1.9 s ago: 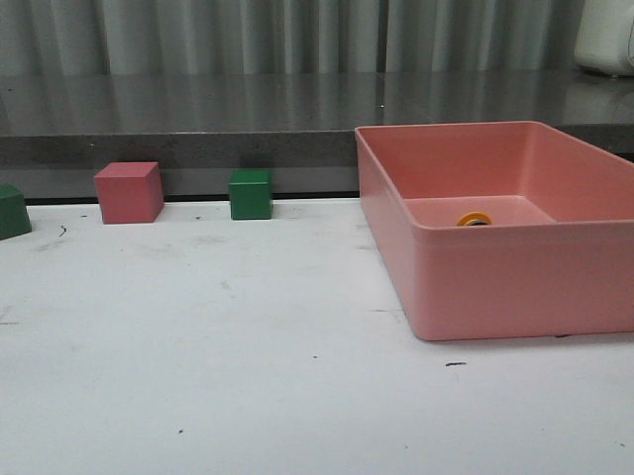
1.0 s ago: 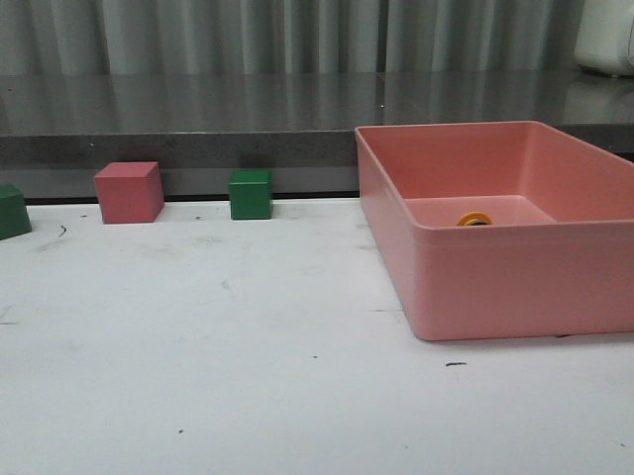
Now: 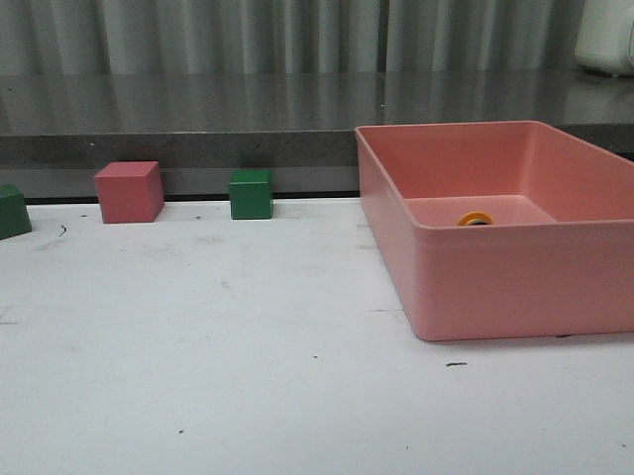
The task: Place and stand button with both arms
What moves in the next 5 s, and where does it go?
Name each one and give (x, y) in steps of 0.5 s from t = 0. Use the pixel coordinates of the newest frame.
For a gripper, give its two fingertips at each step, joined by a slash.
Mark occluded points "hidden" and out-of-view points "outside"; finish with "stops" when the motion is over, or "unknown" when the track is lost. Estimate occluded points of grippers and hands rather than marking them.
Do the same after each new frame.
yellow-capped push button: (482, 243) (482, 243) (482, 243) (482, 243) (482, 243) (482, 243) (482, 243) (482, 243) (482, 243) (482, 229) (479, 163)
robot's right gripper: outside outside outside outside outside outside (548, 124)/(617, 121) (482, 194)/(546, 192) (450, 230)/(508, 231) (467, 256)/(508, 256) (462, 189)/(502, 189)

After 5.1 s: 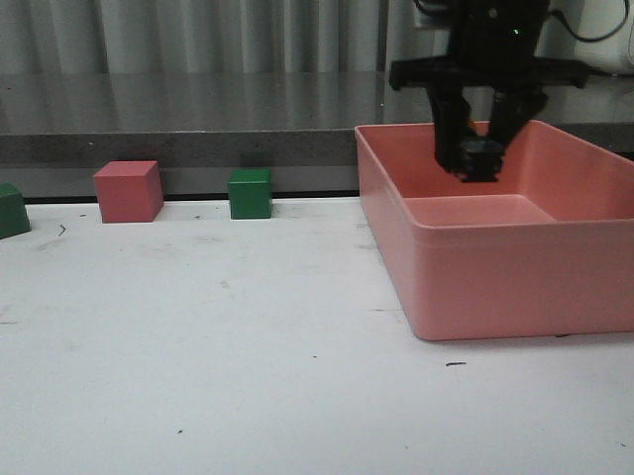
yellow-capped push button: (478, 150) (290, 147) (180, 227) (186, 282) (181, 302) stops
robot's right gripper: (444, 164)/(484, 164) (220, 144)/(269, 143) (152, 253)/(203, 247) (158, 294)/(207, 290) (130, 273)/(196, 271) (169, 124)/(230, 107) (333, 34)/(392, 23) (560, 34)/(621, 23) outside stops

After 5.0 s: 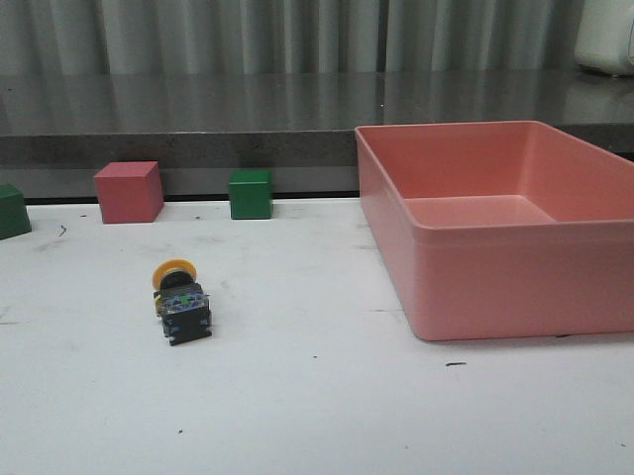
yellow-capped push button: (181, 302) (181, 302) (181, 302) (181, 302) (181, 302) (181, 302) (184, 302) (183, 290) (181, 275) (169, 212) (109, 159)
robot's left gripper: outside outside (60, 162)/(145, 171) (116, 259)/(193, 259) (143, 290)/(214, 285) (154, 296)/(206, 291) (159, 295)/(203, 291) (167, 290)/(203, 287) (168, 288)/(203, 287) (169, 190)/(203, 191) (103, 130)/(139, 132)

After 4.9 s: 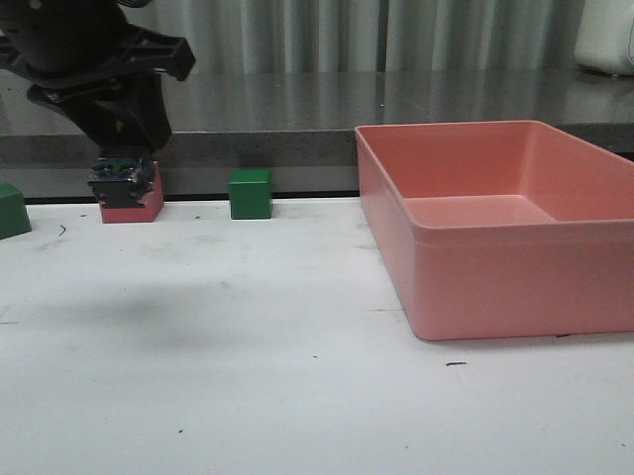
yellow-capped push button: (123, 163) (54, 144) (27, 142) (45, 203) (62, 277) (62, 275) (81, 268) (84, 272) stops
robot's left gripper: (120, 142)/(156, 144) (48, 119)/(85, 123) outside/(25, 130) (44, 166)/(77, 170) (62, 262)/(93, 268) (61, 260)/(92, 266) (82, 253)/(111, 258) (79, 255)/(120, 263) (60, 235)/(109, 243) (10, 156)/(63, 155) outside

